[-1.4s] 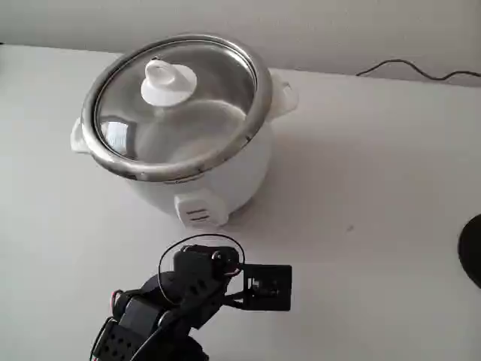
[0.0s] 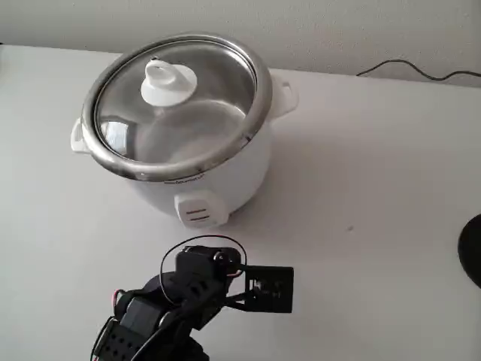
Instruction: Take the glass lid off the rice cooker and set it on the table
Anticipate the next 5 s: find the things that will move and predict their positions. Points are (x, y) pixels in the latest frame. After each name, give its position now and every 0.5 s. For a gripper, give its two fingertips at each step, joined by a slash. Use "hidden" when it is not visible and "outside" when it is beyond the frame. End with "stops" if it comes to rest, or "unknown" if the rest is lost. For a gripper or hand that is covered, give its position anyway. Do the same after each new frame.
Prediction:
glass lid with white knob: (175, 102) (175, 102) (175, 102) (175, 102) (175, 102) (175, 102) (175, 102) (171, 92) (205, 75) (341, 175) (363, 215)
gripper: (241, 257)/(241, 257) (269, 246)/(269, 232) (192, 131)/(171, 102) (114, 42)/outside (154, 62)/(145, 24) (169, 61)/(162, 24) (179, 55)/(178, 48) (159, 28)/(159, 28) (193, 2)/(193, 2) (360, 104)/(360, 104) (362, 159)/(362, 159)

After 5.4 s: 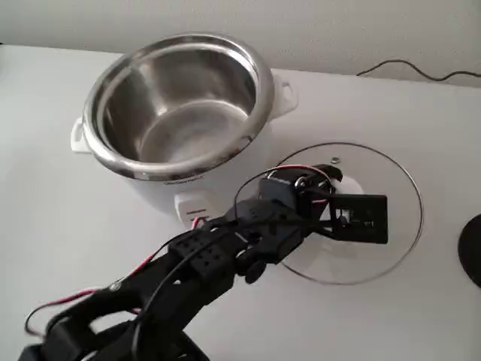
gripper: (345, 165)/(345, 165) (348, 188)/(349, 161) (329, 212)/(334, 174) (269, 219)/(269, 213) (225, 265)/(225, 265) stops

